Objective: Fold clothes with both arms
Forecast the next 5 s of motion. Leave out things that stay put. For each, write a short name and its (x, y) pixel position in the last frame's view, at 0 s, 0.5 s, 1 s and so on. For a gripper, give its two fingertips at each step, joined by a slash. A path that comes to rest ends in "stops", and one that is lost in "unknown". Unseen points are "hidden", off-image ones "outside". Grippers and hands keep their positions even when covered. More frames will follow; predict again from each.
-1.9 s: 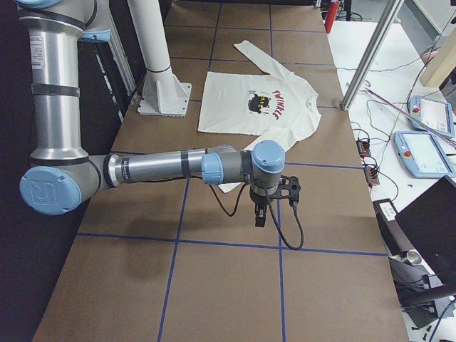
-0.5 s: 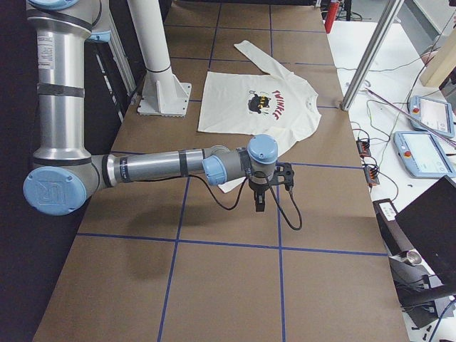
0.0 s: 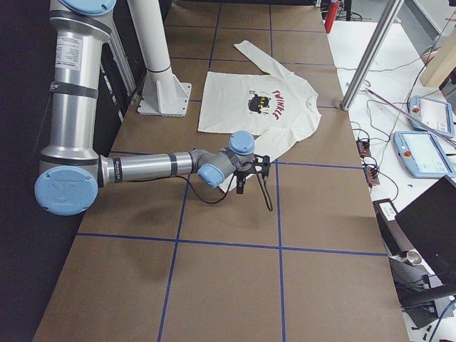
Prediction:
robot's left gripper: outside outside outside outside outside outside outside outside outside (258, 14)/(257, 18) (253, 29)/(253, 33)
robot's right gripper: (243, 171)/(241, 190) (233, 171)/(229, 188) (228, 178)/(223, 193) (228, 183)/(224, 194) (226, 186)/(226, 186) (243, 140)/(243, 140) (262, 78)/(262, 79) (263, 61)/(263, 61) (265, 54)/(262, 60) (283, 60)/(274, 74) (287, 85)/(278, 100)

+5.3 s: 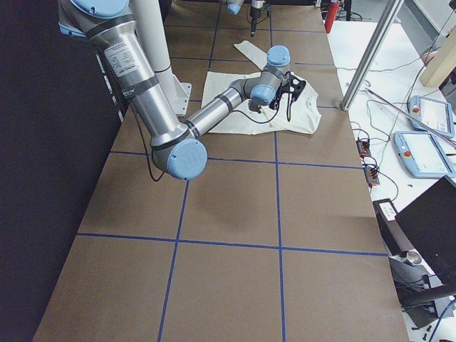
robot's left gripper: (251, 33)/(251, 37) (248, 37)/(247, 42) (247, 39)/(246, 43) (246, 42)/(246, 43) (248, 41)/(248, 41) (267, 45)/(267, 45) (274, 85)/(274, 85) (269, 120)/(269, 120) (267, 115)/(269, 116) (259, 80)/(260, 82) (256, 66)/(256, 68)
robot's right gripper: (286, 93)/(276, 108) (285, 97)/(275, 112) (285, 96)/(275, 112) (285, 96)/(275, 111) (284, 94)/(274, 110) (286, 105)/(276, 122) (285, 117)/(277, 137) (283, 119)/(274, 138) (279, 119)/(270, 138) (258, 113)/(249, 129) (217, 112)/(208, 125)

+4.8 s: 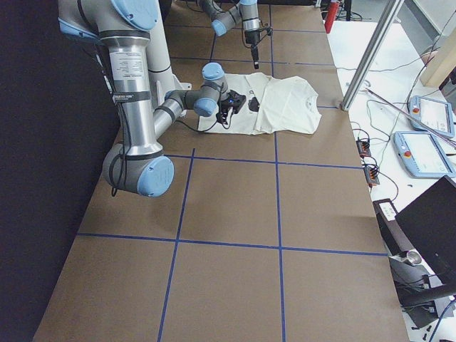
robot's left gripper: (256, 68)/(257, 70) (256, 66)/(256, 68) (256, 66)/(256, 69) (256, 66)/(256, 69) (252, 65)/(254, 68) (229, 64)/(232, 69) (214, 67)/(216, 72) (208, 69)/(210, 74) (208, 70)/(210, 75) (207, 72)/(208, 74) (205, 69)/(205, 69)
robot's right gripper: (236, 110)/(226, 124) (207, 115)/(198, 127) (204, 122)/(196, 131) (202, 130)/(198, 134) (201, 128)/(200, 128) (200, 122)/(200, 122) stops

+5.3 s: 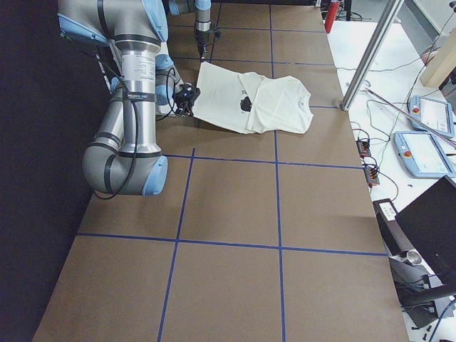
white long-sleeve shirt: (252, 100) (260, 102) (267, 103) (274, 104) (276, 104) stops
robot's left gripper: (202, 63)/(202, 63) (208, 63)/(208, 63) (249, 66)/(249, 66) (277, 66)/(277, 66) (287, 71)/(287, 71) (288, 72)/(288, 72) (287, 71)/(288, 71) (287, 67)/(290, 69) (289, 64)/(291, 66) stops
robot's right gripper: (193, 116)/(193, 116) (202, 111)/(201, 111) (241, 118)/(241, 119) (280, 124)/(279, 125) (296, 129)/(296, 129) (300, 131)/(299, 131) (301, 130)/(299, 132) (297, 122)/(294, 128) (271, 122)/(266, 129) (254, 127)/(248, 135) (252, 128)/(247, 136)

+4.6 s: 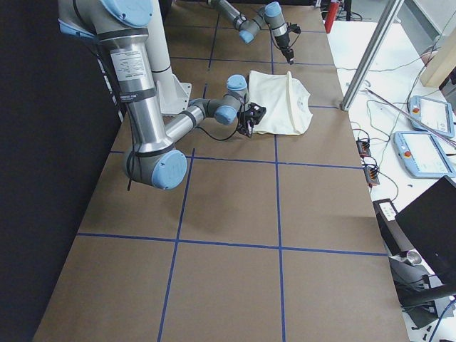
white long-sleeve shirt: (279, 104) (279, 104) (279, 104) (278, 103) (257, 112) (226, 121) (211, 124) stops
robot's left gripper: (289, 63)/(291, 65) (291, 62)/(293, 63) (292, 61)/(294, 63) (292, 60)/(295, 61) (293, 60)/(295, 61) (289, 61)/(292, 62) (274, 63)/(277, 64) (243, 71)/(249, 72) (228, 83)/(233, 86) (227, 87)/(231, 90) (230, 89)/(232, 90)
robot's right gripper: (252, 127)/(247, 135) (253, 128)/(247, 136) (251, 130)/(248, 134) (248, 127)/(248, 127) (217, 119)/(217, 120) (165, 111)/(164, 112) (189, 111)/(181, 121) (227, 108)/(217, 122) (248, 110)/(239, 125) (253, 111)/(245, 126) (253, 111)/(245, 126)

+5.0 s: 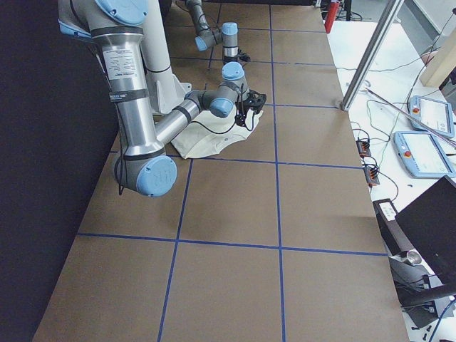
white long-sleeve shirt: (211, 124) (212, 123) (234, 114) (259, 105) stops
robot's left gripper: (231, 89)/(232, 90) (234, 88)/(234, 88) (264, 82)/(264, 82) (295, 81)/(296, 82) (285, 71)/(291, 72) (278, 66)/(283, 67) stops
robot's right gripper: (253, 111)/(245, 126) (253, 112)/(245, 126) (253, 112)/(245, 126) (253, 110)/(245, 125) (247, 101)/(240, 115) (236, 102)/(232, 114) (234, 115)/(232, 126) (232, 119)/(230, 130) (229, 111)/(222, 122) (222, 112)/(216, 119) (219, 114)/(213, 121)

